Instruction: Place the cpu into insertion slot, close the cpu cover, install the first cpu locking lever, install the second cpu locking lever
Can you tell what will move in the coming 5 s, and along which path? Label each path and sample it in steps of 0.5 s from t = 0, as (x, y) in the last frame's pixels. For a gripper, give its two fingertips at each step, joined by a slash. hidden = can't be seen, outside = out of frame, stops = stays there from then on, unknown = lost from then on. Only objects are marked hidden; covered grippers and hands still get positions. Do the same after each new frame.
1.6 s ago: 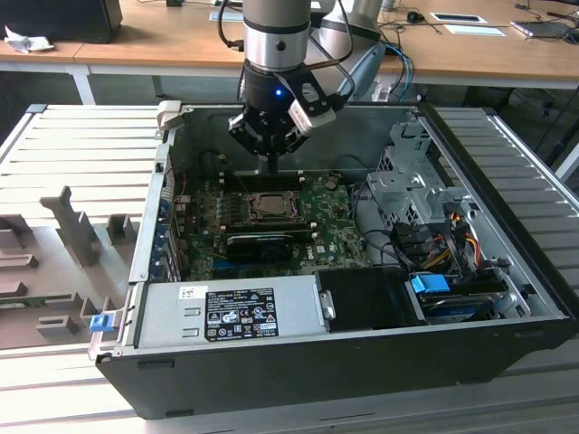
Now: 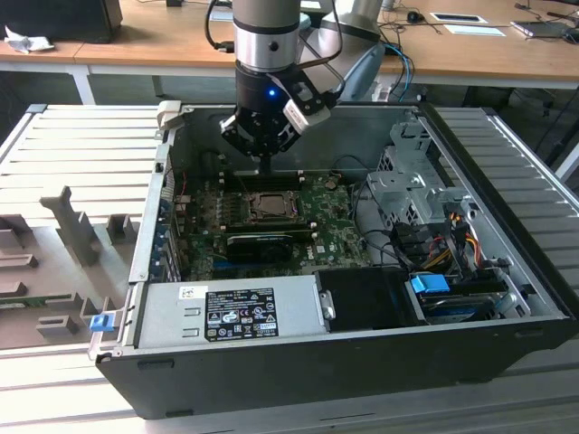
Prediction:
gripper: (266, 180)/(265, 180) (263, 180)/(263, 180) (262, 180)/(261, 180) (257, 179)/(256, 179) (250, 181)/(249, 181) (249, 183)/(248, 183) (246, 183)/(246, 183) (243, 183)/(243, 183) (236, 184)/(235, 184) (227, 185)/(227, 185) (225, 186)/(225, 186)

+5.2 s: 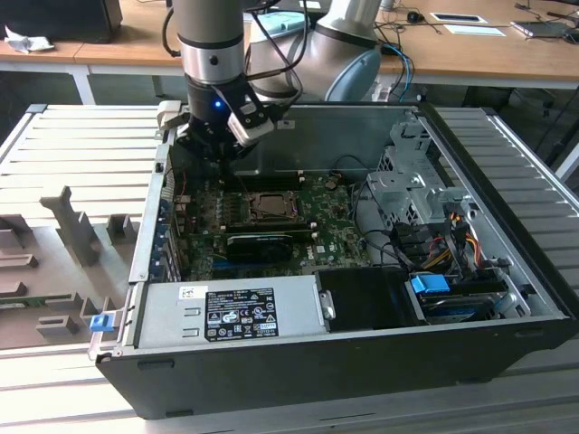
metal CPU locking lever: (242, 183) (242, 183) (242, 183) (242, 183) (242, 183) (243, 182) (245, 181) (247, 180) (250, 180) (253, 181) (258, 182)
gripper: (225, 186)/(225, 186) (224, 185)/(224, 185) (223, 184)/(222, 184) (222, 180)/(222, 180) (228, 177)/(228, 177) (233, 177)/(233, 177) (235, 177)/(235, 177) (240, 177)/(239, 177) (245, 178)/(245, 178) (251, 178)/(251, 178) (256, 178)/(256, 178)

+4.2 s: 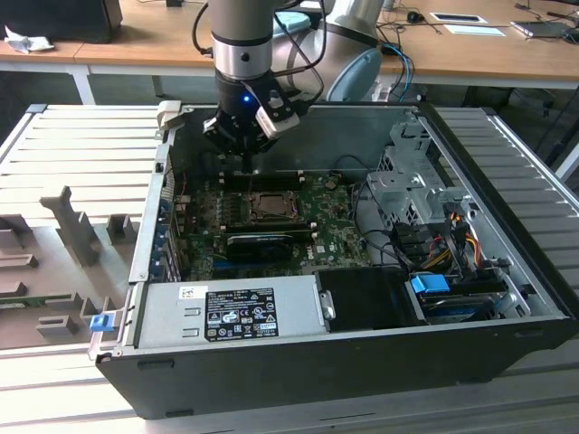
metal CPU locking lever: (251, 180) (255, 181) (260, 182) (265, 184) stops
gripper: (248, 178)/(247, 178) (253, 178)/(253, 178) (259, 178)/(258, 178) (262, 179)/(262, 179) (263, 178)/(263, 178) (263, 176)/(263, 176) (263, 180)/(263, 180) stops

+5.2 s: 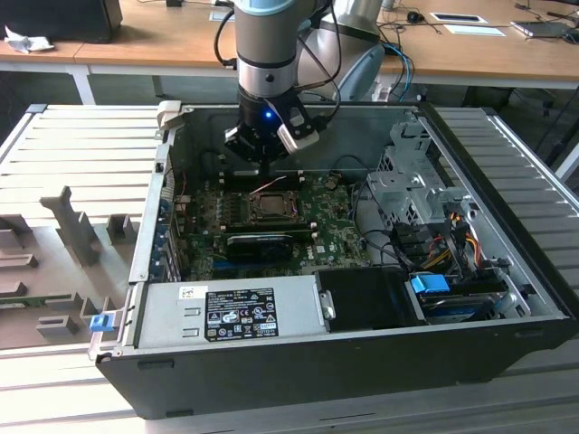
gripper: (265, 182)/(265, 182) (266, 183)/(266, 183) (267, 183)/(267, 183) (268, 184)/(268, 184) (269, 184)/(269, 184) (272, 185)/(272, 185) (276, 186)/(275, 186) (278, 187)/(277, 187) (279, 189)/(279, 189) stops

